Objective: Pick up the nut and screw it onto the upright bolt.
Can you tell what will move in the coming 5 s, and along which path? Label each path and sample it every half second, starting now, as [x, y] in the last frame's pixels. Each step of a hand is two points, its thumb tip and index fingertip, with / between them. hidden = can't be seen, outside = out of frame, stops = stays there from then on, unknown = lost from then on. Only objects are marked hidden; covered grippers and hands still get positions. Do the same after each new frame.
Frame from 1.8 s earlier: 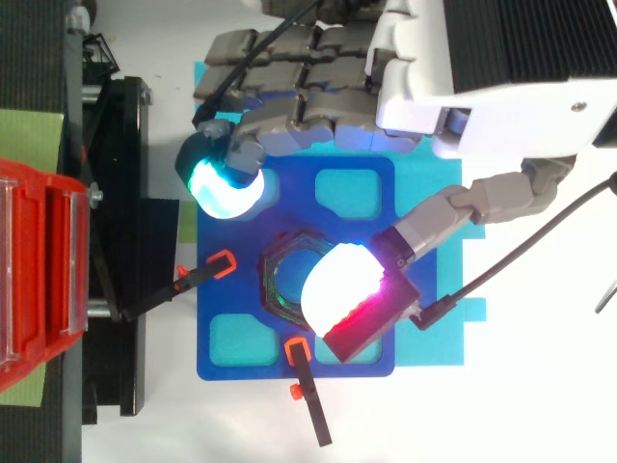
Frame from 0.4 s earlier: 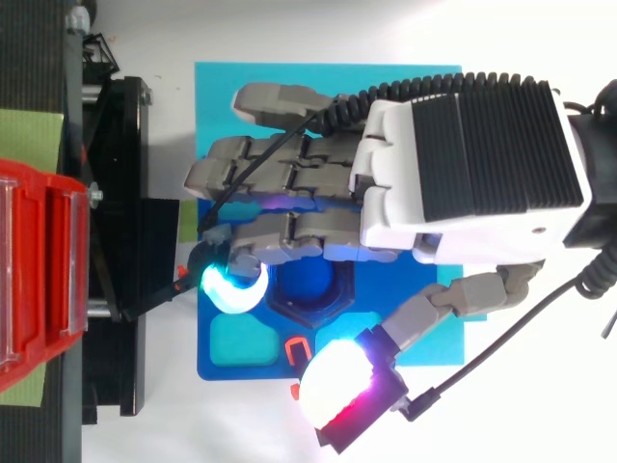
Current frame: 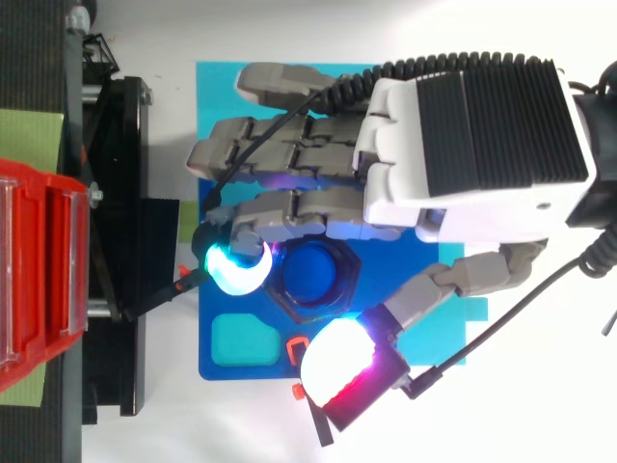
five-fingered robot hand: [330, 367]/[240, 273] [335, 331]/[251, 236] [337, 315]/[262, 223] [341, 290]/[272, 203] [334, 340]/[215, 230] [336, 348]/[226, 242] [338, 356]/[237, 254] [341, 341]/[247, 243] [348, 310]/[262, 218] [348, 304]/[242, 208] [338, 341]/[218, 237]

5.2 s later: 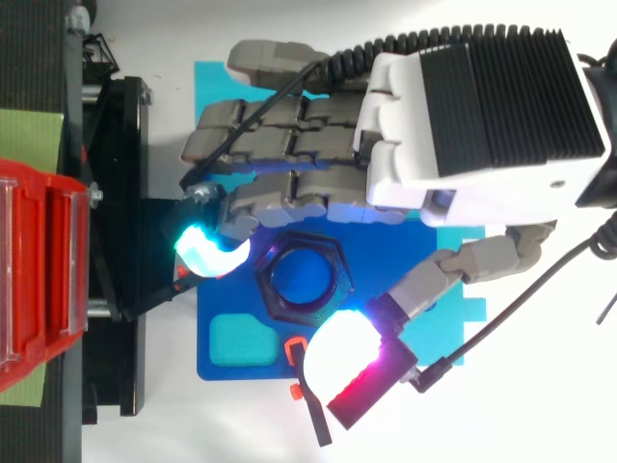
five-fingered robot hand: [334, 363]/[213, 257] [335, 381]/[225, 277] [340, 353]/[237, 255] [347, 303]/[249, 210] [341, 311]/[237, 215] [335, 367]/[217, 264] [338, 370]/[224, 269] [341, 372]/[231, 273] [346, 343]/[245, 249] [351, 314]/[258, 226] [357, 281]/[298, 208]

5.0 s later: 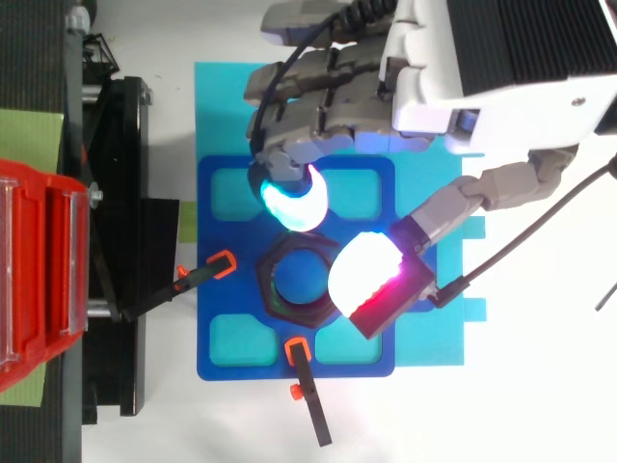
five-fingered robot hand: [357, 281]/[298, 208] [356, 282]/[268, 204] [339, 359]/[212, 261] [341, 375]/[216, 281] [347, 360]/[230, 272] [351, 341]/[242, 258] [355, 323]/[255, 245] [371, 251]/[293, 183] [364, 300]/[267, 226] [357, 349]/[242, 268] [353, 374]/[228, 290]

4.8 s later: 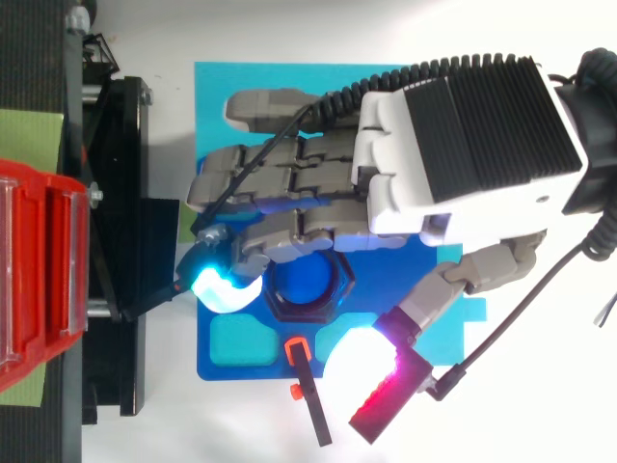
five-fingered robot hand: [353, 379]/[227, 293] [354, 367]/[230, 285] [362, 313]/[250, 237] [371, 264]/[268, 196] [364, 305]/[241, 228] [357, 366]/[228, 282] [353, 368]/[228, 287] [359, 326]/[243, 252] [370, 279]/[259, 211] [369, 274]/[240, 201] [356, 343]/[225, 260]

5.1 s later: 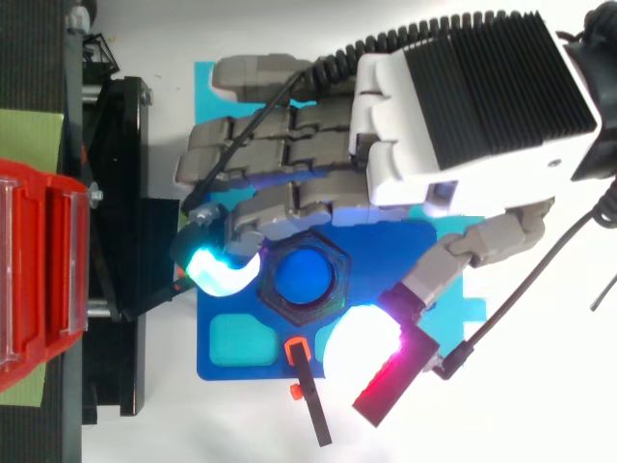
five-fingered robot hand: [354, 359]/[224, 275] [355, 368]/[236, 286] [357, 352]/[244, 274] [359, 327]/[251, 250] [366, 307]/[275, 233] [373, 287]/[303, 217] [375, 275]/[320, 206] [377, 269]/[258, 201] [363, 328]/[223, 262] [356, 346]/[220, 283] [352, 349]/[222, 289]

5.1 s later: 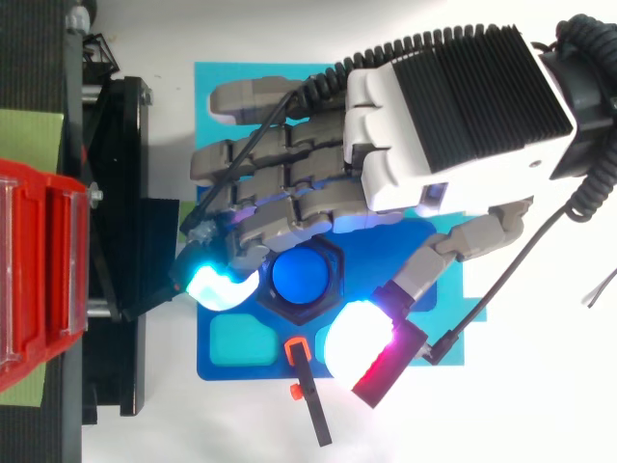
five-fingered robot hand: [351, 350]/[223, 290] [357, 334]/[229, 277] [358, 327]/[230, 271] [359, 308]/[242, 254] [360, 286]/[257, 233] [362, 270]/[252, 217] [364, 258]/[232, 204] [359, 276]/[223, 220] [357, 292]/[235, 236] [355, 309]/[247, 253] [357, 281]/[266, 225]

